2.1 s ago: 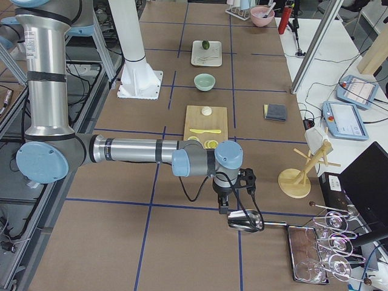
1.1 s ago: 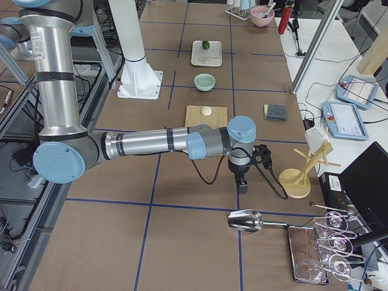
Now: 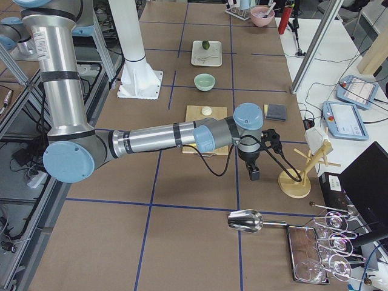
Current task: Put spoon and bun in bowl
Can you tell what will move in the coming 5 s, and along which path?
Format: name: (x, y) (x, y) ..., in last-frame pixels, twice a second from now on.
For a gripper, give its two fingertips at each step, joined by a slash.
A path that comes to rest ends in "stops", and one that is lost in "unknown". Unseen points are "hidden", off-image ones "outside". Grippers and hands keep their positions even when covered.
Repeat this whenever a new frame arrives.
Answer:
white spoon: (207, 58) (207, 58) (207, 58) (207, 58) (207, 58) (207, 58) (207, 59) (207, 65) (208, 70) (208, 74) (209, 76)
robot's left gripper: (234, 6)/(228, 11) (225, 27)/(221, 31) (214, 45)/(215, 51) (210, 53)/(212, 58) (211, 55)/(212, 60) (211, 57)/(212, 60) (212, 58)/(212, 59) (214, 59)/(215, 61) (215, 68)/(216, 70) (211, 74)/(212, 76) (210, 68)/(213, 75)

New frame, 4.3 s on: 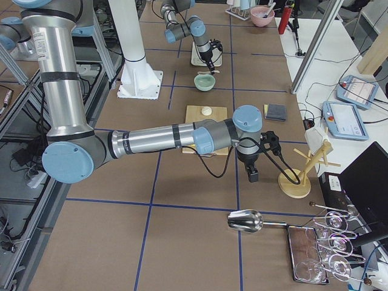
robot's left gripper: (213, 73)/(213, 74) (210, 72)/(213, 76) (216, 57)/(216, 65) (238, 21)/(232, 28) outside outside stops
robot's right gripper: (245, 160)/(251, 179) (245, 160)/(251, 179) (245, 159)/(252, 178) (244, 147)/(252, 165) (239, 126)/(248, 142) (228, 105)/(234, 120) (215, 95)/(219, 106) (210, 99)/(212, 108) (208, 106)/(210, 113) (207, 108)/(208, 113) (209, 102)/(209, 103)

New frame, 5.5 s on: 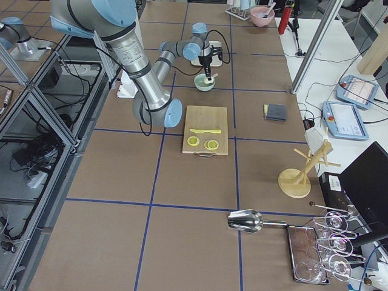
robot's right gripper: (210, 79)/(210, 80) (204, 79)/(204, 80) (204, 78)/(204, 83) (204, 72)/(205, 80) (225, 76)/(228, 85) (249, 110)/(259, 122) (242, 160)/(252, 176) (226, 183)/(232, 203) (223, 184)/(229, 204) stops

